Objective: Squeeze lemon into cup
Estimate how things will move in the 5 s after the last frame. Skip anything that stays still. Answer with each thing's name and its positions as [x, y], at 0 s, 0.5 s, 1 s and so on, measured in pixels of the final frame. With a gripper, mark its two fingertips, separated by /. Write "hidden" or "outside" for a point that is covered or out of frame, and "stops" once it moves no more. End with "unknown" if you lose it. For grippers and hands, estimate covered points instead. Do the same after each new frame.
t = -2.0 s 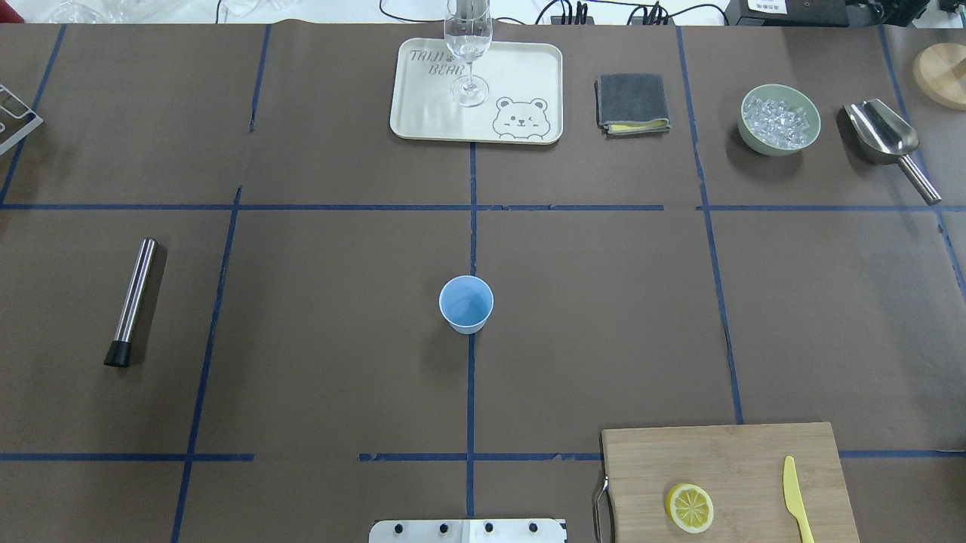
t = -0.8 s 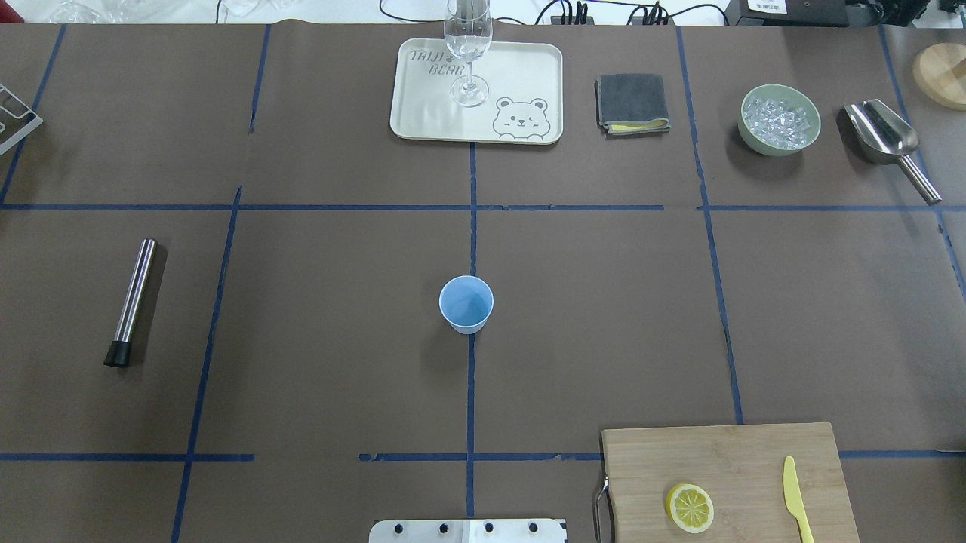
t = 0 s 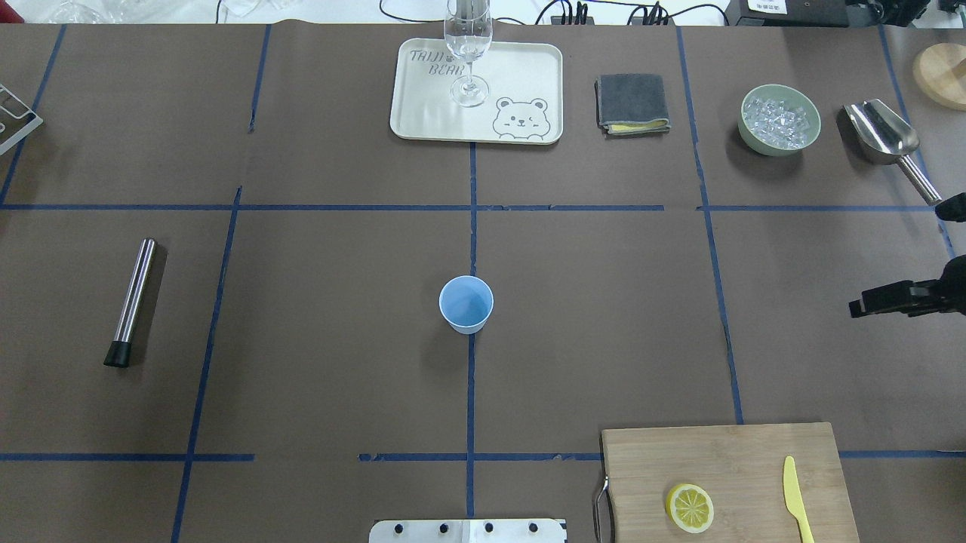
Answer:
lemon slice: [691, 508] [691, 508] [691, 508] [691, 508] [688, 507] [687, 507] [690, 502] [694, 496] [696, 492] [696, 484] [654, 445]
robot's right gripper: [854, 312]/[907, 311] [725, 398]/[783, 405] [690, 490]/[755, 492] [659, 513]/[722, 511] [663, 508]/[726, 507] [667, 508]/[725, 507] [673, 502]/[716, 502] [676, 493]/[719, 494] [679, 491]/[720, 492] [678, 484]/[720, 485] [671, 469]/[712, 471]

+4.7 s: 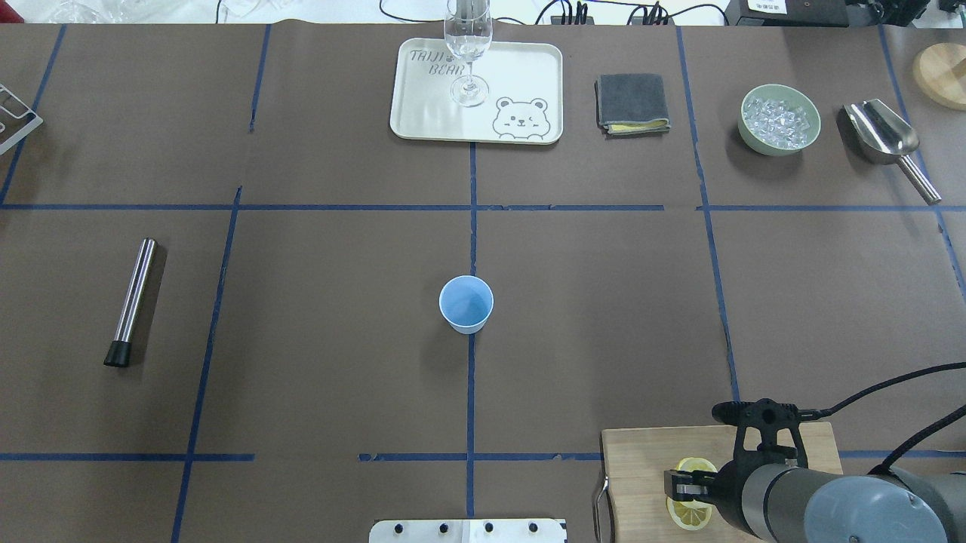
lemon slice: [696, 481] [636, 430] [576, 379] [516, 328] [497, 316] [482, 309] [468, 301] [465, 296] [464, 295] [465, 301] [466, 307]
robot's right gripper: [677, 479]/[718, 481] [659, 462]/[701, 465] [578, 420]/[621, 426] [498, 326]/[539, 336] [438, 281]/[478, 294] [434, 288]/[474, 301] [451, 295]/[490, 307] [451, 289]/[490, 302] [446, 287]/[487, 300] [441, 284]/[493, 301] [501, 282]/[563, 301]

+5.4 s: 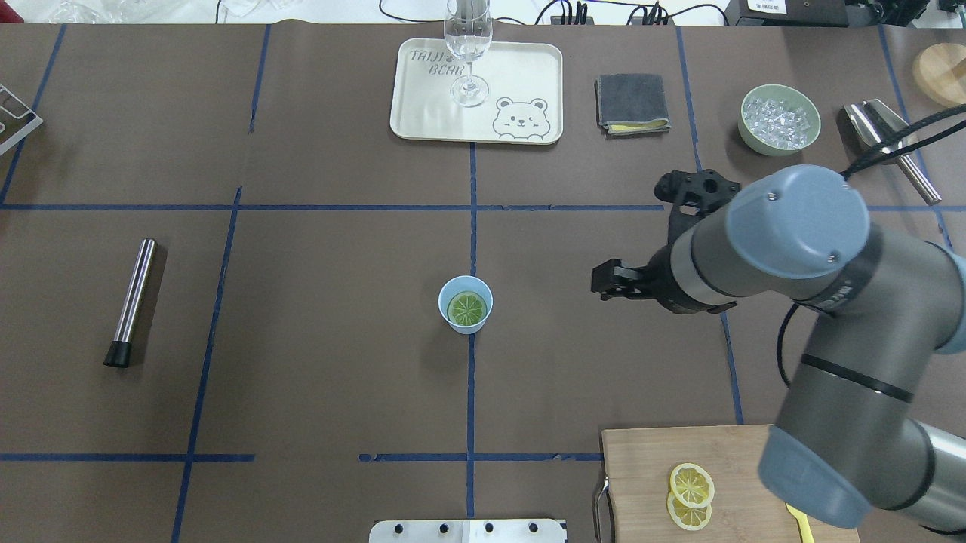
steel muddler with black tip: [131, 303] [131, 303] [131, 303] [133, 303] [139, 299] [149, 280] [196, 243] [270, 215] [370, 196] [428, 180] [444, 196]
robot's left gripper: outside [12, 241]/[59, 254] [98, 261]/[143, 267] [130, 276]/[173, 281] [145, 283]/[165, 286] [151, 260]/[167, 263] [178, 217]/[196, 220] [306, 192]/[327, 195] [385, 164]/[407, 168] [436, 140]/[458, 144] [442, 174]/[462, 182]
robot's right gripper: [608, 293]/[673, 304] [729, 302]/[796, 302] [749, 308]/[816, 309] [752, 310]/[818, 310] [752, 311]/[818, 312] [751, 312]/[817, 313] [750, 310]/[817, 311] [751, 308]/[818, 310] [754, 307]/[821, 308] [760, 306]/[828, 308] [765, 304]/[832, 308]

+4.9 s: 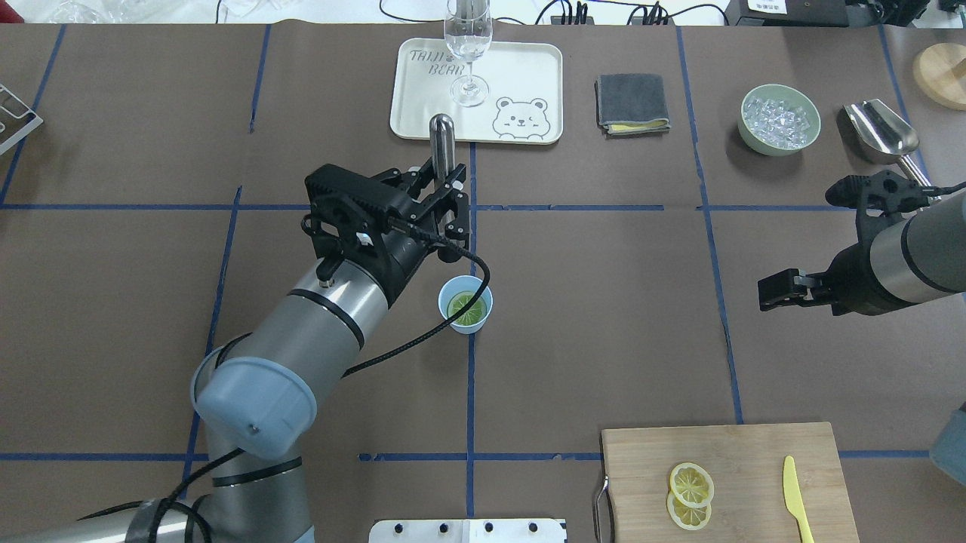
steel muddler with black tip: [445, 189] [440, 235] [444, 252] [449, 270] [451, 276] [454, 279] [458, 278] [469, 245] [410, 204] [272, 157] [108, 194]
robot's left gripper: [441, 164]/[462, 171] [431, 206]/[451, 212] [440, 222]/[459, 228] [442, 241]/[461, 246] [444, 253]/[463, 259] [448, 254]/[466, 261] [452, 256]/[471, 262] [467, 227]/[488, 236] [419, 176]/[439, 187] [283, 128]/[298, 140] [113, 164]/[127, 172]

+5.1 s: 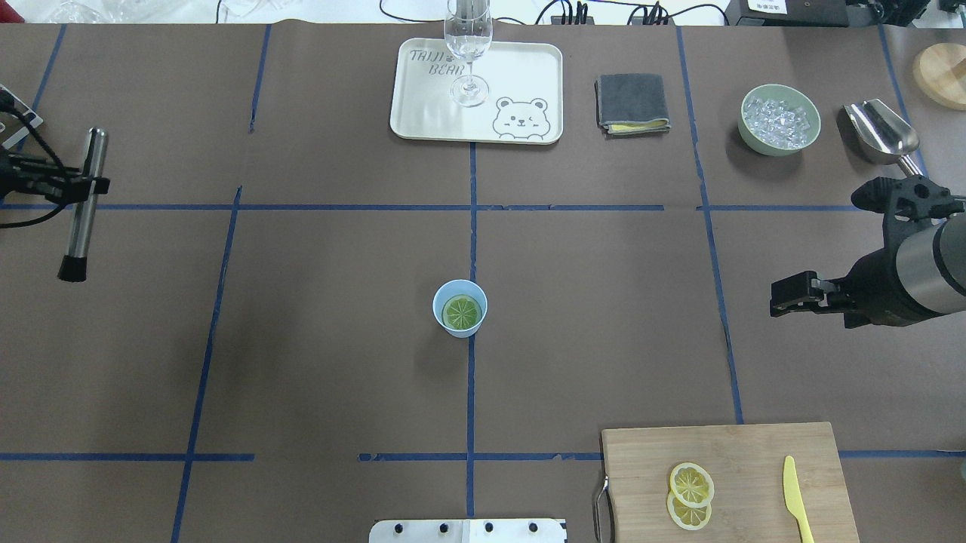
steel muddler with black tip: [85, 205] [46, 251] [76, 250] [108, 269] [121, 288] [124, 298] [124, 300] stops
robot's left gripper: [94, 179]/[109, 186] [43, 234]/[61, 235] [77, 223]/[96, 224] [121, 253]/[138, 255] [128, 269]/[145, 271] [129, 279]/[146, 280] [129, 281]/[146, 282] [127, 280]/[151, 281] [111, 269]/[167, 272] [2, 204]/[59, 220] outside
robot's right gripper: [775, 310]/[845, 320] [776, 310]/[846, 320] [777, 310]/[846, 320] [777, 310]/[846, 321] [777, 311]/[846, 321] [776, 311]/[846, 321] [776, 310]/[845, 321] [776, 310]/[845, 321] [777, 311]/[846, 320] [834, 277]/[902, 278] outside

